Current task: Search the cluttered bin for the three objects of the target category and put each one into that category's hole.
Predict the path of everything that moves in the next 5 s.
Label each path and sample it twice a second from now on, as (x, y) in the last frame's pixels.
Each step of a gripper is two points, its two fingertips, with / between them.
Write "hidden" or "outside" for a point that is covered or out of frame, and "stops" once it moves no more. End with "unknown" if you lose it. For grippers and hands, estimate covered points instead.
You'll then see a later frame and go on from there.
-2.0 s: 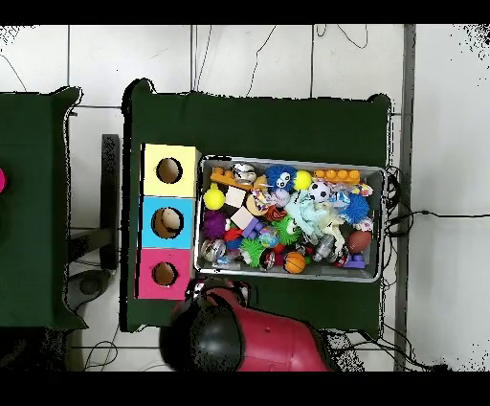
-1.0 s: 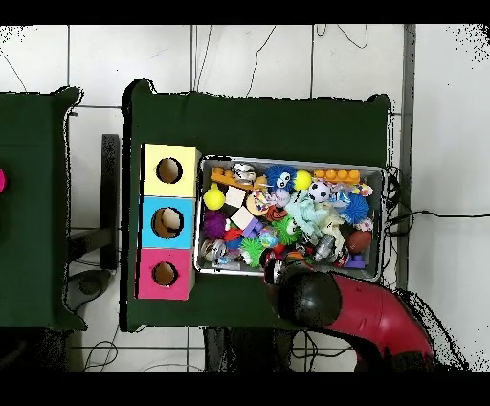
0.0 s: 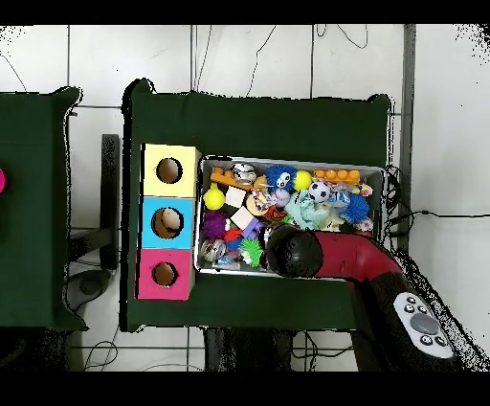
crumpled multicolored paper: (263, 200) (263, 200) (264, 199) (265, 197) (264, 197) (269, 199) (273, 199) hidden hidden hidden hidden
gripper: (271, 230)/(286, 229) (259, 221)/(274, 219) (250, 216)/(264, 214) (239, 208)/(253, 205) (238, 198)/(251, 195) (241, 192)/(255, 189) (248, 190)/(263, 187) (257, 180)/(272, 177) (262, 183)/(275, 180) (263, 184)/(277, 180) (265, 182)/(277, 179)

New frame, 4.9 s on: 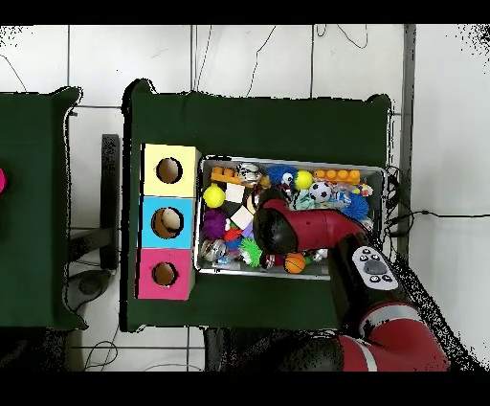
tan toy animal: (266, 183) (266, 182) (266, 182) (266, 183) (266, 189) hidden hidden hidden (208, 270) (194, 278) (176, 282)
blue spiky ball with eyes: (283, 177) (283, 176) (283, 176) (283, 177) (281, 180) (275, 189) (275, 213) (249, 240) (227, 252) (212, 264) (195, 266)
crumpled multicolored paper: hidden (265, 199) (265, 199) (265, 200) (263, 205) (258, 212) (252, 221) stops
gripper: (264, 183)/(278, 180) (272, 178)/(272, 178) (272, 177)/(272, 177) (272, 179)/(272, 179) (277, 195)/(277, 195) (280, 209)/(280, 209) (280, 230)/(280, 230) (255, 255)/(255, 255) (221, 267)/(221, 267) (199, 282)/(199, 282) (182, 288)/(182, 288)

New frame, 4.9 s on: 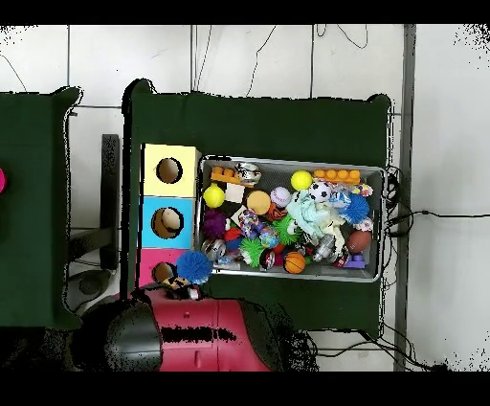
tan toy animal: (175, 283) (182, 273) (189, 264) (198, 262) (203, 261) (202, 258) (199, 261) (195, 266) (192, 271) (200, 271) (207, 270)
blue spiky ball with eyes: (194, 267) (198, 264) (204, 255) (208, 249) (209, 251) (210, 250) (211, 251) (209, 254) (207, 258) (210, 256) (213, 256)
gripper: (184, 287)/(184, 287) (185, 283)/(185, 283) (192, 265)/(192, 265) (204, 269)/(204, 269) (208, 265)/(208, 265) (209, 259)/(209, 259) (199, 263)/(199, 263) (192, 268)/(192, 268) (187, 276)/(187, 276) (196, 277)/(196, 277) (212, 276)/(212, 276)

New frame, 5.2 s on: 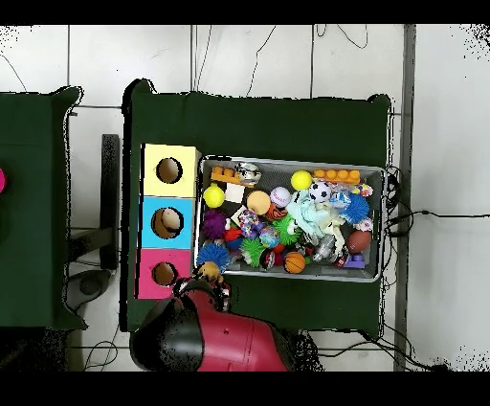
tan toy animal: (209, 271) (201, 275) (191, 277) (187, 283) (185, 283) (184, 281) (181, 277) (173, 273) (167, 272) (164, 272) (171, 276)
blue spiky ball with eyes: (214, 257) (210, 260) (207, 264) stops
gripper: (214, 277)/(214, 277) (205, 280)/(205, 280) (194, 283)/(194, 283) (187, 288)/(187, 288) (187, 289)/(187, 289) (182, 287)/(182, 287) (177, 276)/(177, 276) (171, 270)/(171, 270) (164, 270)/(164, 270) (163, 269)/(163, 269) (170, 277)/(170, 277)

